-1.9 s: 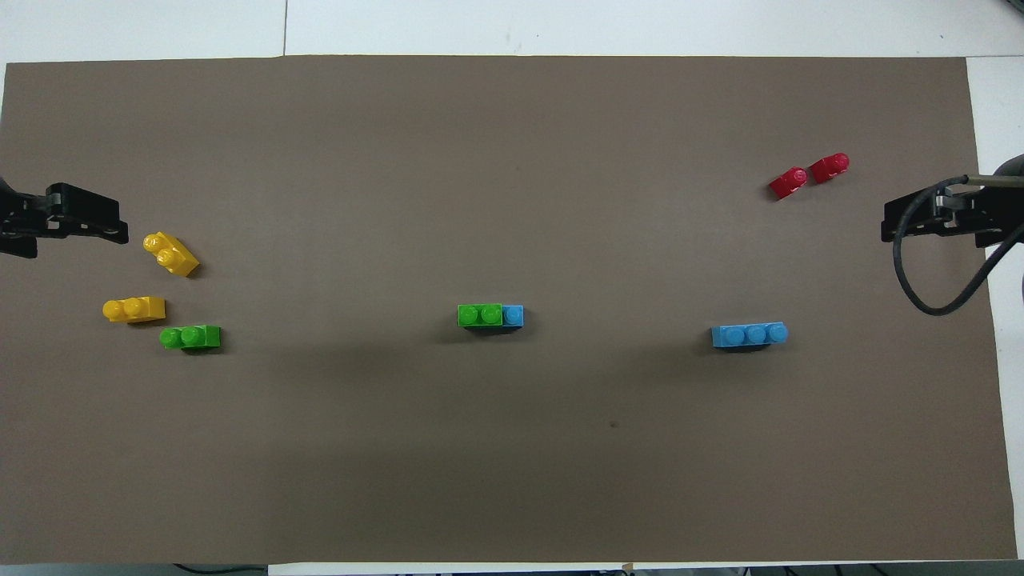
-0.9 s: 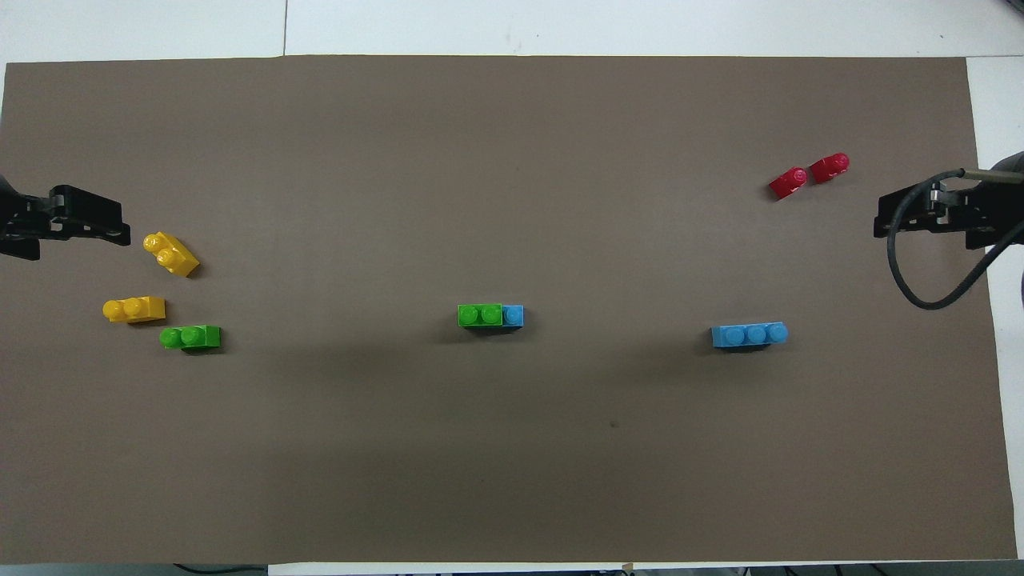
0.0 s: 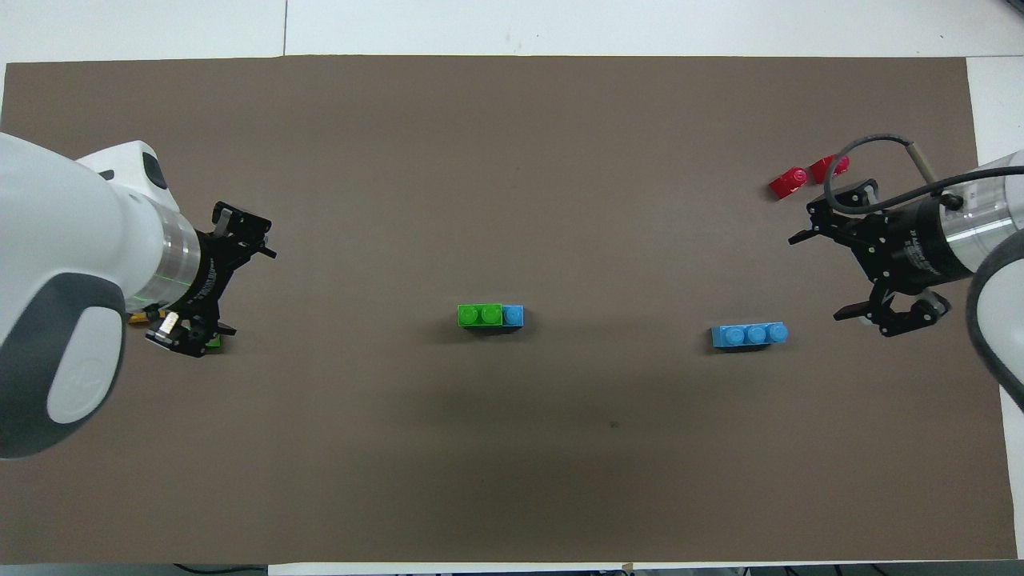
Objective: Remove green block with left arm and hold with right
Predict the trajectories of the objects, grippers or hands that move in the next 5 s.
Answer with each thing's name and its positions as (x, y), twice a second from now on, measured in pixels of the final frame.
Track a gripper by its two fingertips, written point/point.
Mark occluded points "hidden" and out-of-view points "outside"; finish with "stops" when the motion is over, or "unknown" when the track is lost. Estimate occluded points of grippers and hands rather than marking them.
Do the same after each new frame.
robot's left gripper: (266, 254)/(231, 324) (338, 273)/(334, 348) (403, 279)/(417, 346) (430, 272)/(448, 334) (451, 282)/(467, 341) (464, 292)/(480, 349) stops
robot's right gripper: (837, 310)/(795, 241) (708, 323)/(688, 252) (642, 335)/(632, 268) (595, 348)/(588, 284) (562, 347)/(561, 285) (537, 351)/(539, 291) (534, 349)/(536, 292) (526, 346)/(527, 290) (508, 348)/(508, 292) (506, 346)/(506, 295) (513, 341)/(512, 293)

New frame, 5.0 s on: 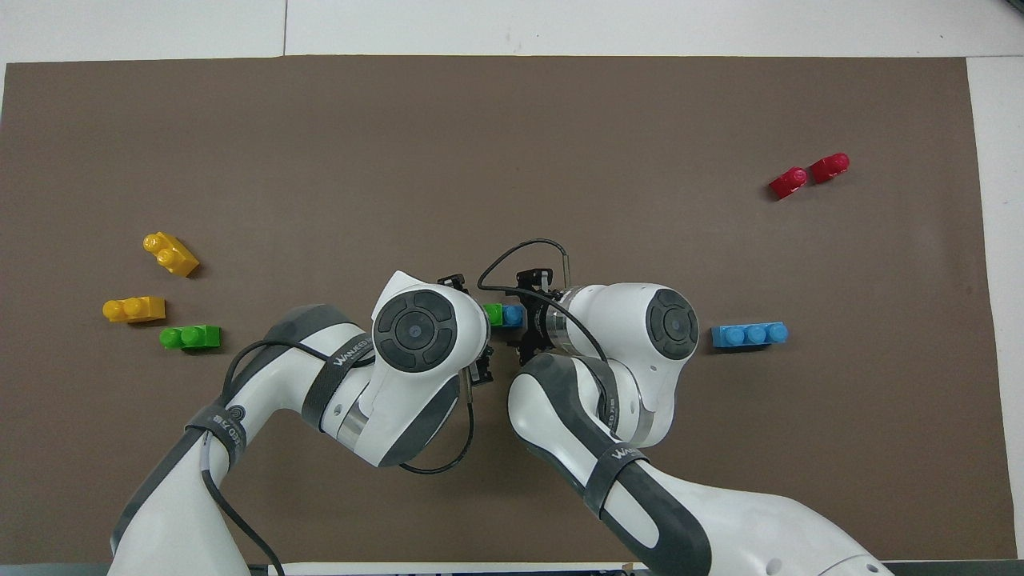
green block: (480, 315) (480, 322) (486, 318) (486, 317) (479, 314) (446, 312) (328, 293) (274, 296) (254, 296) (245, 298) (245, 298)
long blue block: (491, 317) (491, 322) (496, 318) (498, 318) (499, 317) (508, 312) (660, 248) (710, 245) (733, 249) stops
robot's left gripper: (464, 298)/(481, 354) (464, 298)/(481, 354) (470, 305)/(480, 337) (472, 308)/(479, 329) (456, 306)/(463, 329) (405, 294)/(407, 319) (315, 275)/(310, 299) (264, 280)/(256, 301) (242, 277)/(231, 297) stops
robot's right gripper: (513, 340)/(511, 294) (511, 327)/(509, 307) (516, 324)/(514, 304) (517, 325)/(516, 304) (519, 324)/(517, 304) (553, 308)/(551, 288) (678, 253)/(673, 232) (733, 252)/(728, 231) (759, 256)/(753, 237) stops

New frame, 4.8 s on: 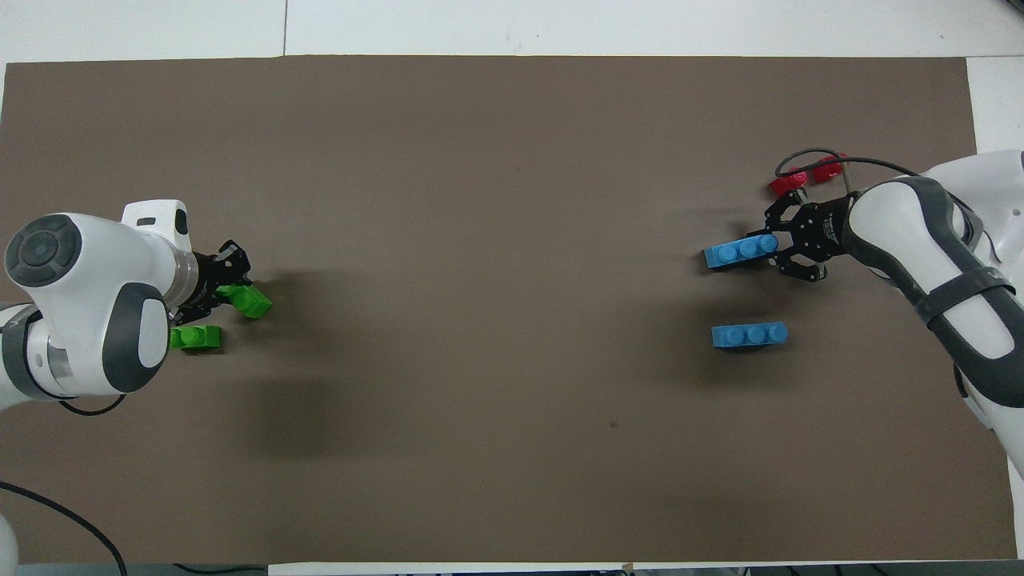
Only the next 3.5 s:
robot's left gripper: (244, 279)/(229, 294) (245, 270)/(217, 300) (209, 239)/(169, 285) (185, 210)/(138, 257) (155, 212)/(93, 254) (132, 261)/(51, 281) (139, 258)/(56, 275) (144, 257)/(62, 272)
robot's right gripper: (756, 254)/(751, 235) (755, 254)/(751, 235) (747, 259)/(737, 226) (794, 273)/(771, 224) (905, 268)/(857, 218) outside/(950, 267) outside/(933, 299) (1019, 277)/(923, 278)

